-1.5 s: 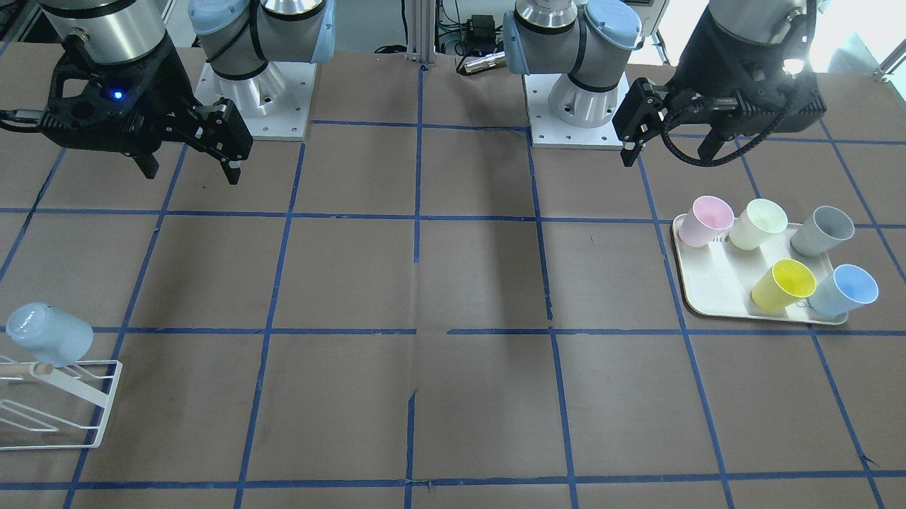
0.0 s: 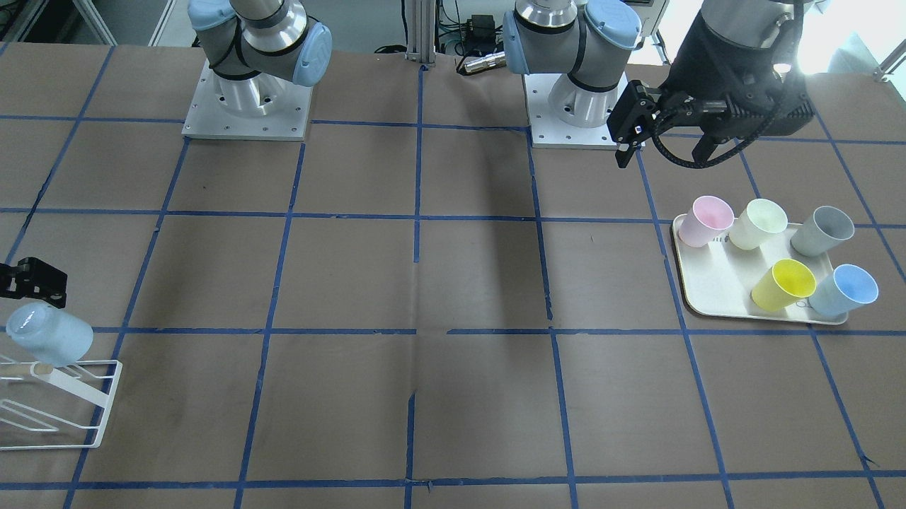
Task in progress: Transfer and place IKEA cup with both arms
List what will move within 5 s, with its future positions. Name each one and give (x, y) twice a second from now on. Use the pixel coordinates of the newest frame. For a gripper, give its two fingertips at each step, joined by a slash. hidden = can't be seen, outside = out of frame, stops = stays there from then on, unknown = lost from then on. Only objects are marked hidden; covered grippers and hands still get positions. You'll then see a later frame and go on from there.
light blue cup: (50, 334) (50, 334) (50, 334) (53, 321) (61, 296) (68, 270) (122, 241) (238, 206) (353, 171) (390, 147) (413, 131)
robot's left gripper: (693, 161)/(623, 164) (695, 164)/(624, 166) (694, 166)/(623, 167) (690, 166)/(621, 168) (690, 166)/(621, 168) (668, 158)/(603, 155) (667, 139)/(614, 131) (612, 160)/(590, 142) (504, 162)/(494, 136) (477, 170)/(473, 144) (470, 176)/(474, 151)
robot's right gripper: (57, 301)/outside (66, 314)/outside (74, 324)/(11, 335) (63, 328)/(14, 336) (36, 308)/outside (43, 255)/outside (136, 221)/(97, 239) (236, 181)/(214, 209) (356, 146)/(344, 181) (400, 119)/(386, 157) (430, 94)/(415, 134)

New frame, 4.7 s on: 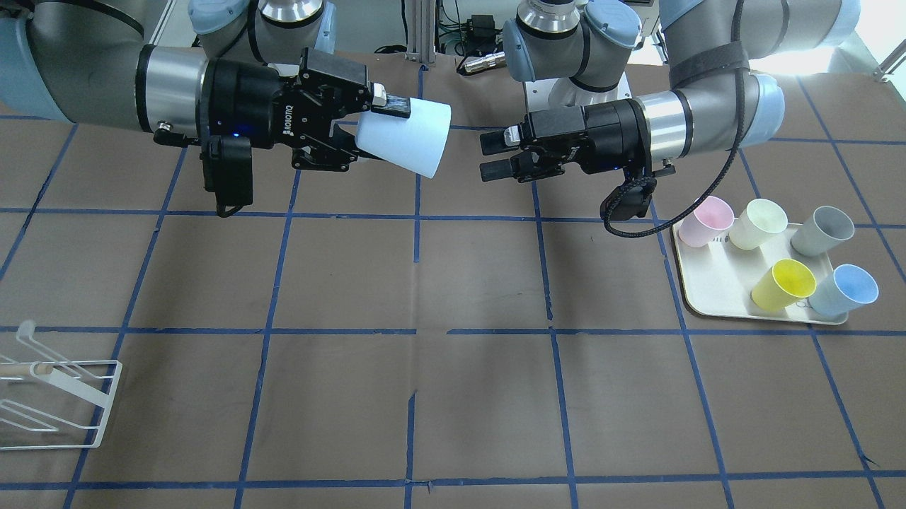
light blue cup: (405, 136) (420, 127) (435, 119) (436, 116) (436, 115) (435, 113) (432, 112) (428, 111) (455, 131) (550, 178) (646, 224)
robot's left gripper: (478, 173)/(478, 147) (463, 175)/(467, 149) (459, 164)/(465, 134) (452, 155)/(458, 124) (440, 143)/(445, 120) (438, 133)/(438, 129) (440, 130)/(441, 128) (442, 130)/(442, 129) (463, 151)/(463, 150) (557, 207)/(556, 206) (668, 235)/(667, 235)
robot's right gripper: (410, 109)/(396, 147) (438, 90)/(421, 131) (439, 91)/(423, 132) (439, 89)/(422, 130) (439, 85)/(422, 127) (439, 85)/(422, 126) (438, 82)/(417, 127) (411, 98)/(383, 145) (348, 139)/(311, 174) (282, 201)/(225, 211) (256, 211)/(188, 207)

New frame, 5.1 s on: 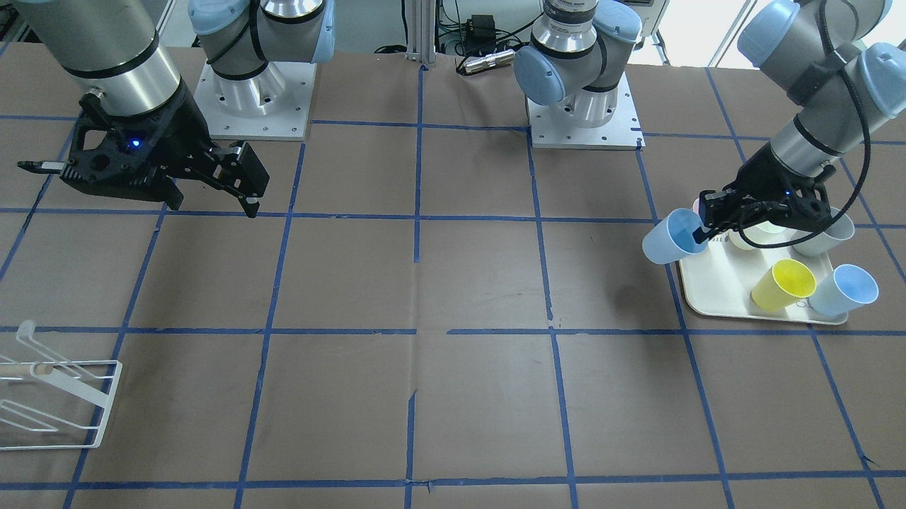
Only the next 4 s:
light blue cup: (674, 238) (709, 255) (720, 270) (725, 279) stops
robot's left gripper: (692, 240)/(690, 239) (743, 262)/(741, 262) (755, 278)/(753, 278) (747, 285)/(746, 284) (752, 286)/(736, 283) (779, 280)/(733, 275) (760, 234)/(698, 234) (689, 177)/(622, 183) (670, 173)/(603, 180)

